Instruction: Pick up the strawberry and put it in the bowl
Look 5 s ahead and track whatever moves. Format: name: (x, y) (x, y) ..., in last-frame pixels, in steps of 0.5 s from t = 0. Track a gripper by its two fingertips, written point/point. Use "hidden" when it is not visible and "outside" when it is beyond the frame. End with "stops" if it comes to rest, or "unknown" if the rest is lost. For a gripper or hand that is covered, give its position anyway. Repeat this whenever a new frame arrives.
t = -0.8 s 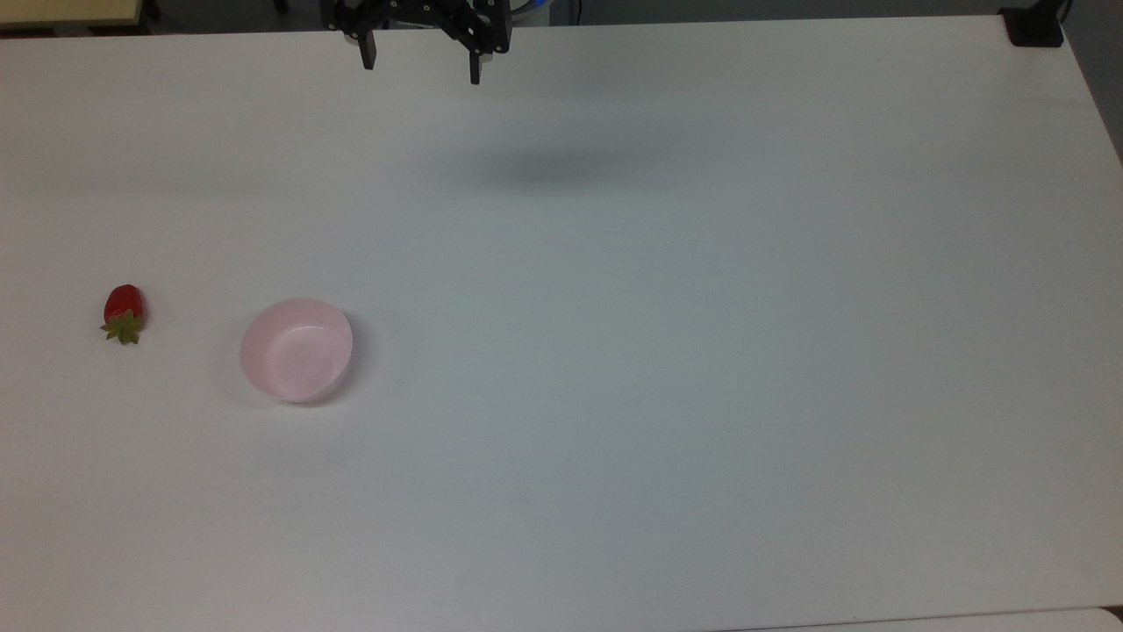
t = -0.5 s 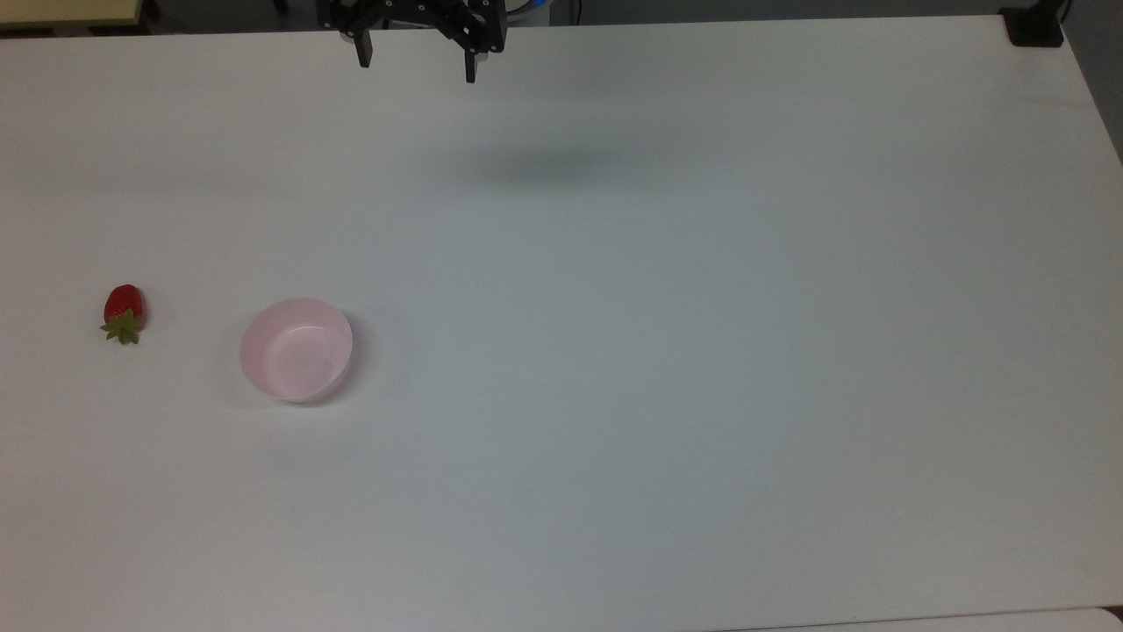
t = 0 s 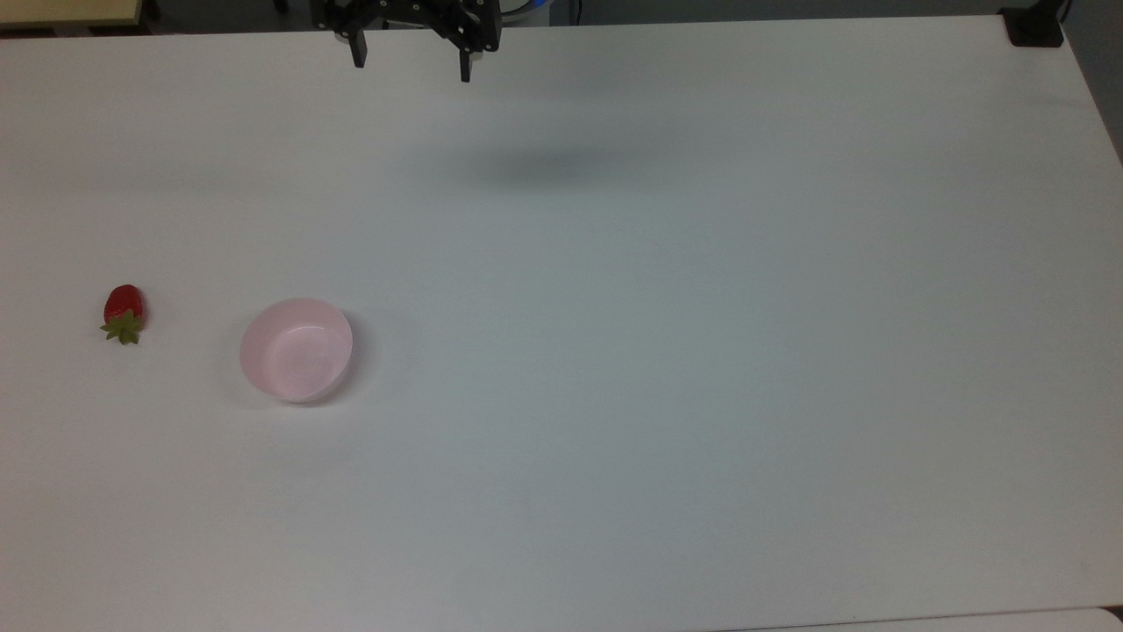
red strawberry: (125, 312) (125, 312) (125, 312) (125, 312) (124, 313) (119, 317) (148, 323) (227, 334) (282, 358) stops
gripper: (364, 61)/(460, 74) (264, 72)/(362, 71) (144, 162)/(237, 165) (102, 239)/(189, 245) (83, 302)/(164, 312) (93, 315)/(151, 323) (105, 327)/(144, 334) (232, 342)/(271, 350) (245, 339)/(302, 351) (309, 236)/(400, 246) (382, 96)/(479, 107)

